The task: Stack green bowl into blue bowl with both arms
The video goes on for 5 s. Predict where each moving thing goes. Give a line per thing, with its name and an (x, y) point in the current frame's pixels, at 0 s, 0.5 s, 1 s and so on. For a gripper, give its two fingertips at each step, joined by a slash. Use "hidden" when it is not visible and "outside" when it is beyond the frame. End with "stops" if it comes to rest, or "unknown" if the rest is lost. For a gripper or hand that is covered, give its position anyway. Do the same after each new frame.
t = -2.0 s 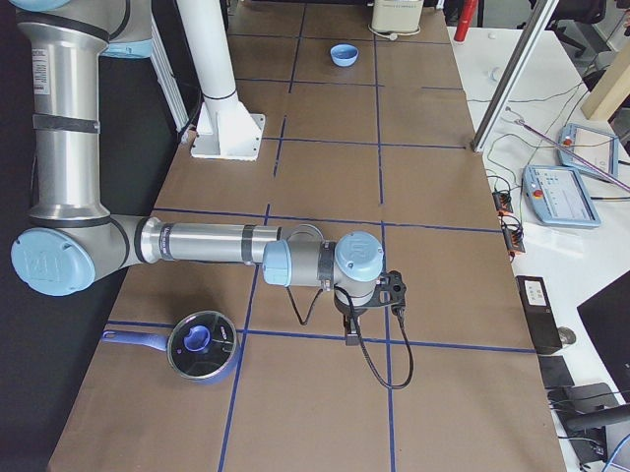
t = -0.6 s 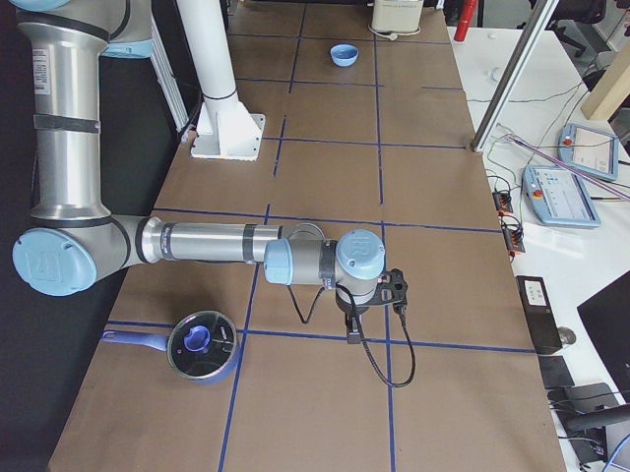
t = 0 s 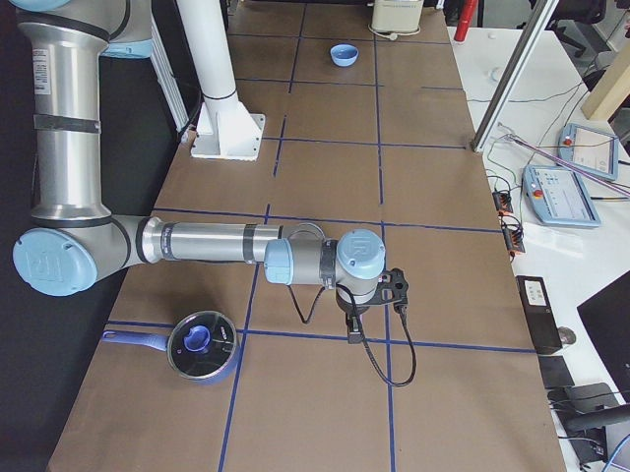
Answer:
blue bowl: (344, 55) (344, 55) (344, 55) (344, 55) (343, 54) (343, 53) (343, 52) (343, 80) (343, 108) (341, 117) (340, 127)
robot's left gripper: outside outside (348, 10)/(349, 18) (345, 32)/(346, 39) (340, 47)/(341, 54) (339, 52)/(340, 56) (339, 50)/(340, 50) (344, 61)/(344, 62) (337, 104)/(337, 104) (335, 121)/(336, 121) (334, 126)/(334, 126)

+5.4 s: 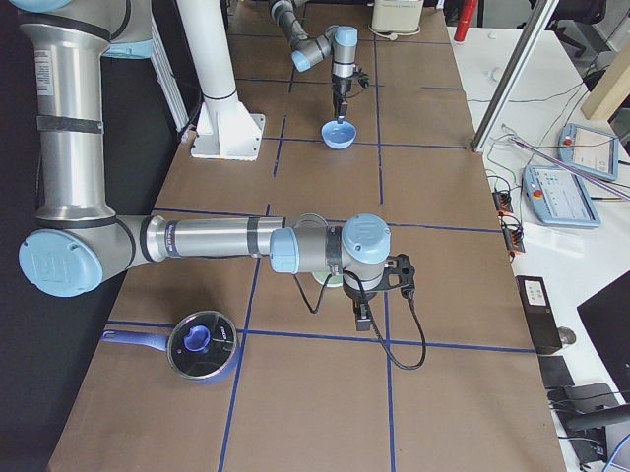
green bowl: (330, 270) (330, 270) (330, 270) (330, 270) (330, 270) (331, 265) (340, 242) (364, 176) (367, 135) (353, 112) (344, 109)
robot's left gripper: (335, 121)/(338, 126) (344, 87)/(351, 95) (344, 52)/(348, 62) (344, 35)/(346, 45) (344, 33)/(346, 43) (344, 33)/(346, 43) (344, 35)/(346, 45) (347, 40)/(348, 49) (358, 28)/(359, 39) (365, 10)/(363, 21) (366, 4)/(363, 15)
robot's right gripper: (356, 288)/(360, 323) (360, 282)/(364, 316) (353, 266)/(353, 297) (340, 261)/(337, 290) (332, 274)/(329, 301) (330, 283)/(329, 296) (337, 263)/(337, 264) (363, 195)/(363, 196) (366, 150)/(366, 151) (350, 129)/(350, 130) (341, 128)/(341, 128)

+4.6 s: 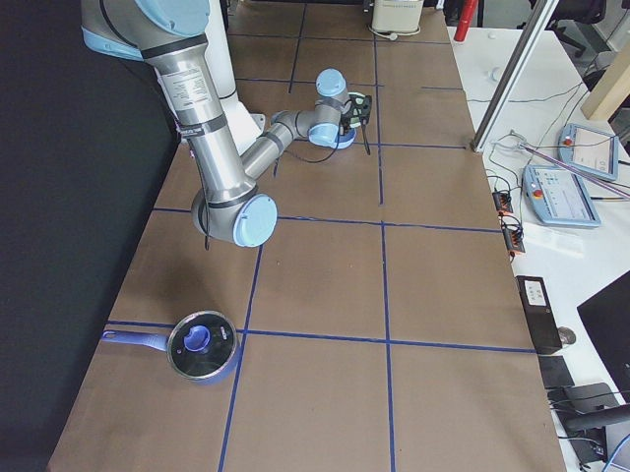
green bowl: (351, 109) (343, 110) (342, 112) (340, 118) (339, 129) stops
robot's left gripper: (366, 8)/(363, 19) (365, 3)/(363, 14) (366, 1)/(363, 12) (366, 1)/(362, 12) (364, 1)/(361, 12) (364, 1)/(361, 11) outside/(359, 8) outside/(356, 1) outside stops
robot's right gripper: (348, 128)/(348, 129) (341, 128)/(341, 129) (338, 131)/(338, 132) (338, 127)/(336, 135) (344, 122)/(339, 142) (358, 136)/(352, 158) (369, 178)/(369, 202) (371, 235)/(379, 261) (364, 268)/(373, 299) (364, 267)/(368, 299) (348, 285)/(349, 319)

